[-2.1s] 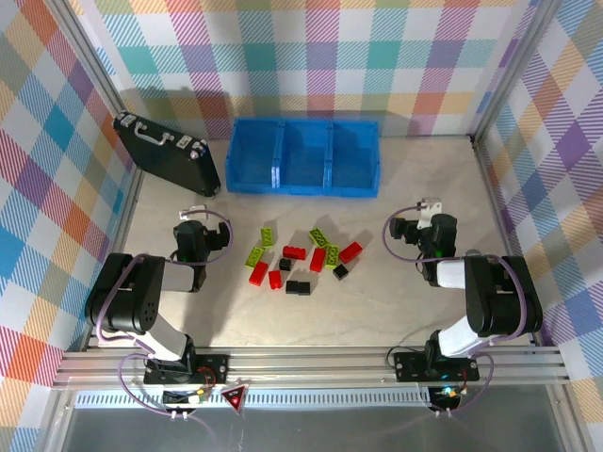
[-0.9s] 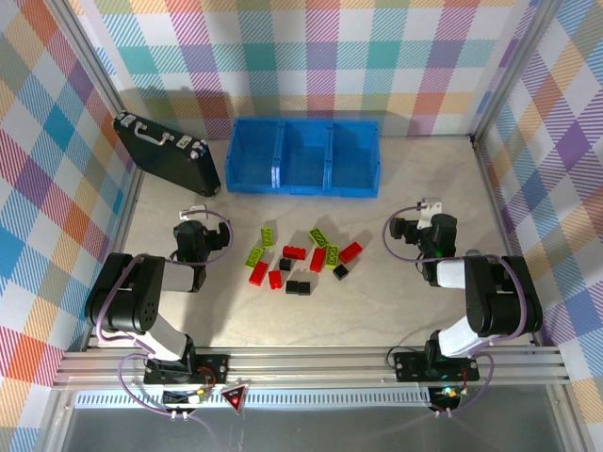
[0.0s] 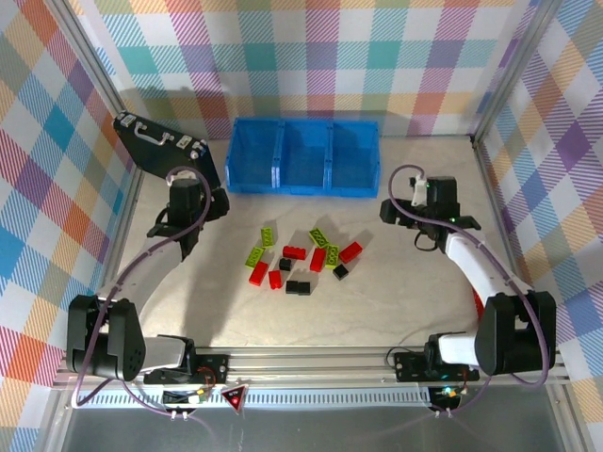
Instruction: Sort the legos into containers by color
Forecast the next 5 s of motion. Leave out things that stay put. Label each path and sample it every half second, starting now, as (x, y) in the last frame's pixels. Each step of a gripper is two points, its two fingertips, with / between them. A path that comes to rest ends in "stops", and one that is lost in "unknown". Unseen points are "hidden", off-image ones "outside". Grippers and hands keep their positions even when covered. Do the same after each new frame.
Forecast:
red lego brick: (351, 252) (351, 252) (351, 252) (351, 252) (351, 252) (351, 252) (351, 242) (346, 203) (354, 178) (364, 176) (370, 176)
robot's left gripper: (188, 204)/(218, 196) (190, 206)/(225, 201) (191, 213)/(225, 211) stops
robot's right gripper: (385, 209)/(410, 212) (350, 237)/(376, 244) (351, 246)/(367, 259) (343, 250)/(358, 262) (342, 250)/(354, 259) (345, 251)/(355, 258) (342, 238)/(353, 242) (338, 206)/(349, 205) (346, 173)/(356, 171) (359, 179)/(370, 177) (363, 177)/(375, 175)

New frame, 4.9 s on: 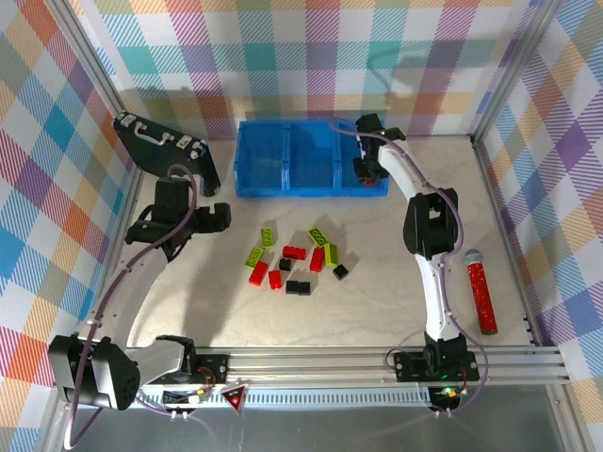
lime green lego brick: (267, 236) (267, 236) (267, 236) (267, 236) (267, 236) (267, 236) (267, 236) (267, 235) (266, 221) (261, 184) hidden
robot's left gripper: (187, 213)/(222, 212) (187, 214)/(222, 212) (192, 216)/(225, 212) (224, 220)/(255, 217) (250, 232)/(282, 231) (255, 234)/(275, 232) (257, 238)/(271, 236) (261, 237)/(270, 236) (261, 221)/(269, 220) (255, 177)/(264, 176) (258, 172)/(267, 171)
robot's right gripper: (365, 178)/(377, 176) (355, 174)/(369, 174) (353, 161)/(368, 161) (350, 201)/(365, 201) (361, 230)/(376, 231) (363, 230)/(378, 231) (363, 231)/(379, 232) (363, 230)/(379, 231) stops

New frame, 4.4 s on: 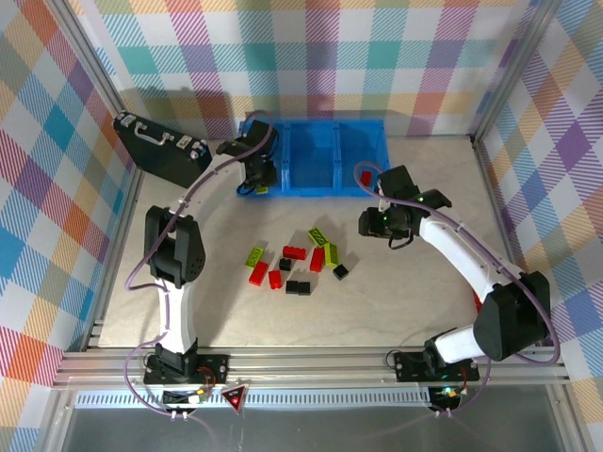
robot's left gripper: (256, 181)/(264, 180) (258, 173)/(266, 173) (259, 173)/(272, 173) (255, 175)/(270, 174) (253, 185)/(269, 185) (244, 217)/(260, 214) (227, 225)/(243, 220) (226, 225)/(242, 220) (220, 224)/(237, 220) (217, 226)/(234, 222) (215, 229)/(233, 225)
robot's right gripper: (364, 229)/(380, 230) (367, 228)/(383, 230) (371, 234)/(386, 236) (367, 236)/(383, 238) (350, 246)/(364, 247) (322, 244)/(336, 243) (296, 254)/(309, 252) (280, 258)/(295, 256) (282, 256)/(298, 258) (276, 258)/(292, 260) (279, 263)/(292, 264)

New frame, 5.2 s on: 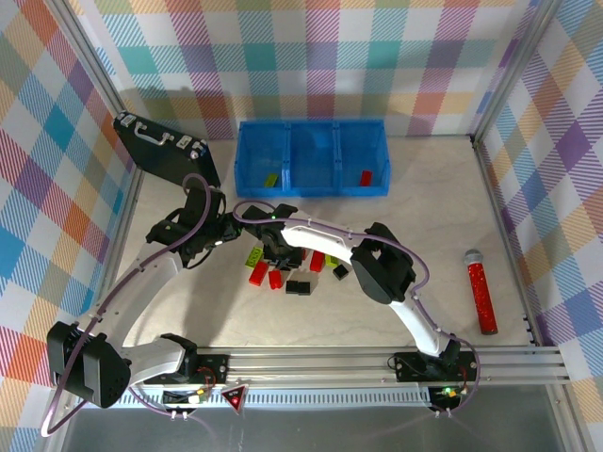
small black lego brick: (285, 265) hidden hidden hidden hidden (307, 181) stops
robot's left gripper: (215, 229)/(233, 225) (217, 229)/(234, 224) (228, 242)/(244, 236) (229, 243)/(244, 236) (227, 244)/(243, 237) (228, 245)/(244, 238) (236, 251)/(253, 247) (241, 265)/(258, 263) (244, 281)/(261, 281) (250, 277)/(265, 278) (255, 274)/(266, 275)
robot's right gripper: (280, 263)/(291, 264) (282, 254)/(293, 254) (294, 220)/(304, 219) (306, 173)/(316, 174) (308, 177)/(318, 178) (306, 177)/(320, 177) (309, 167)/(325, 166) (324, 195)/(341, 195) (326, 202)/(342, 202) (327, 207)/(344, 207) (328, 208)/(345, 208)

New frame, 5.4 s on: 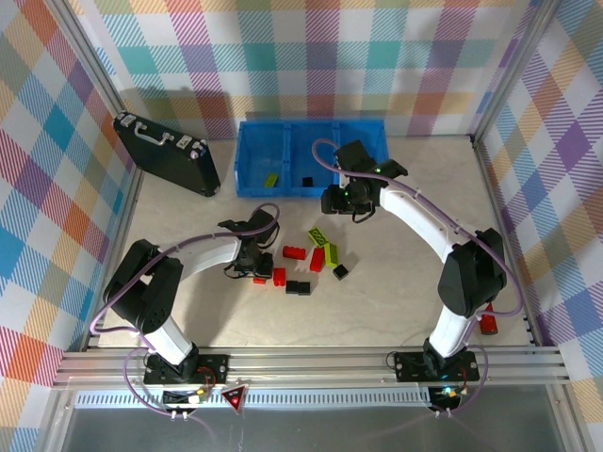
red lego brick: hidden hidden hidden hidden (366, 178) (366, 178) (366, 178) (363, 179) (353, 178) stops
red lego brick: (260, 272) (259, 254) (264, 231) (272, 205) hidden (345, 175) (355, 161) (368, 169) (366, 184) stops
robot's left gripper: (256, 274)/(265, 275) (253, 257)/(262, 258) (254, 233)/(263, 234) (263, 208)/(271, 208) (312, 189)/(320, 188) (341, 181)/(348, 181) (355, 165)/(362, 165) (356, 155)/(369, 156) (352, 161)/(365, 162) (321, 160)/(335, 161) (283, 212)/(297, 213)
robot's right gripper: (327, 208)/(344, 208) (327, 208)/(344, 208) (332, 205)/(349, 205) (347, 213)/(364, 212) (378, 216)/(396, 219) (390, 231)/(407, 236) (390, 234)/(407, 239) (391, 235)/(409, 240) (389, 236)/(406, 240) (377, 234)/(392, 239) (356, 245)/(371, 249)

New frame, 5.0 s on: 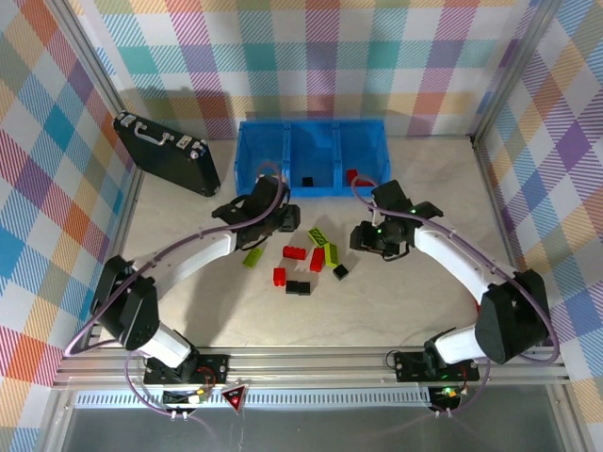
small black lego brick: (340, 272) (340, 272) (340, 272) (340, 272) (340, 272) (339, 271) (335, 263) (331, 256) (324, 238) (312, 188) (320, 184)
robot's left gripper: (279, 214)/(294, 214) (251, 235)/(265, 234) (247, 246)/(262, 244) (252, 254)/(267, 252) (254, 254)/(268, 251) (254, 254)/(269, 252) (254, 254)/(268, 251) (251, 253)/(265, 250) (232, 251)/(246, 246) (229, 255)/(243, 250) (229, 255)/(243, 251)
robot's right gripper: (354, 246)/(369, 249) (335, 247)/(350, 248) (331, 254)/(346, 254) (332, 260)/(347, 259) (334, 274)/(350, 270) (334, 275)/(350, 270) (333, 275)/(347, 271) (334, 275)/(345, 271) (321, 239)/(332, 236) (307, 183)/(318, 180) (311, 172)/(324, 168)

